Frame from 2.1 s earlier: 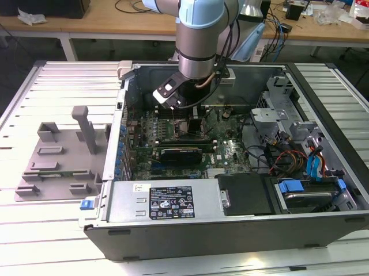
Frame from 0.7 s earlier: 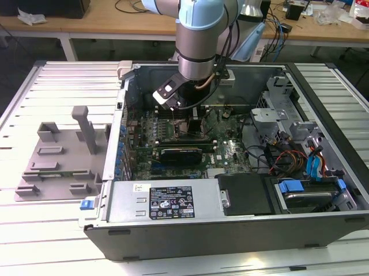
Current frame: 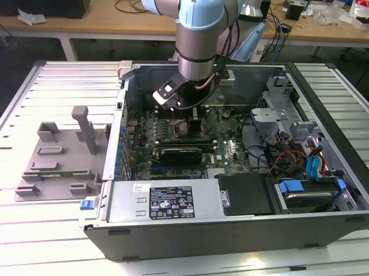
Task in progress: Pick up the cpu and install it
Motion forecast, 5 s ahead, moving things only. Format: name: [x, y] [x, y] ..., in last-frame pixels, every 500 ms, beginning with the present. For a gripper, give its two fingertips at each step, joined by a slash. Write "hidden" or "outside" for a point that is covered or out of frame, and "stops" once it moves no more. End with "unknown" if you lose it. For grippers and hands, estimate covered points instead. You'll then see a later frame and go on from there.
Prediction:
gripper: [191, 137]/[190, 125] [191, 137]/[189, 124] [191, 137]/[189, 124] [191, 137]/[190, 124] [191, 136]/[190, 123] [191, 135]/[190, 122] [191, 134]/[190, 121] [191, 131]/[190, 126] stops

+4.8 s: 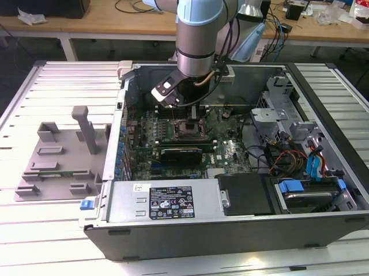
gripper: [190, 128]/[190, 128] [190, 126]/[190, 126] [191, 116]/[191, 115] [191, 116]/[191, 115] [191, 116]/[191, 115] [191, 114]/[191, 114] [192, 109]/[192, 109] [193, 109]/[193, 109] [202, 109]/[202, 109] [217, 108]/[217, 108] [228, 108]/[228, 108]

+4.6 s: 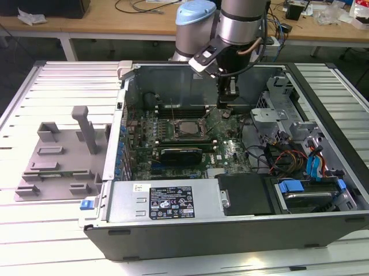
metal CPU retention frame: [211, 120] [211, 120] [211, 120] [211, 120] [208, 121] [202, 123] [196, 125] [189, 128] stops
gripper: [220, 108]/[220, 108] [228, 108]/[228, 108] [227, 112]/[227, 112] [226, 116]/[226, 116] [219, 116]/[219, 116] [206, 117]/[206, 116] [205, 117]/[205, 117] [201, 118]/[201, 118] [194, 120]/[194, 120] stops

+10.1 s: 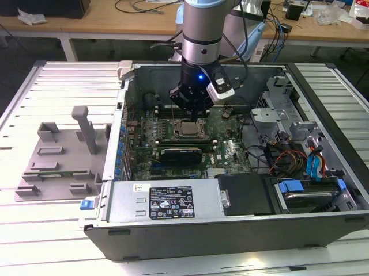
gripper: [194, 121]/[193, 121] [194, 121]/[193, 121] [193, 122]/[193, 122] [189, 124]/[189, 124] [185, 125]/[185, 125] [182, 126]/[182, 126] [181, 127]/[181, 127] [180, 129]/[180, 129] stops

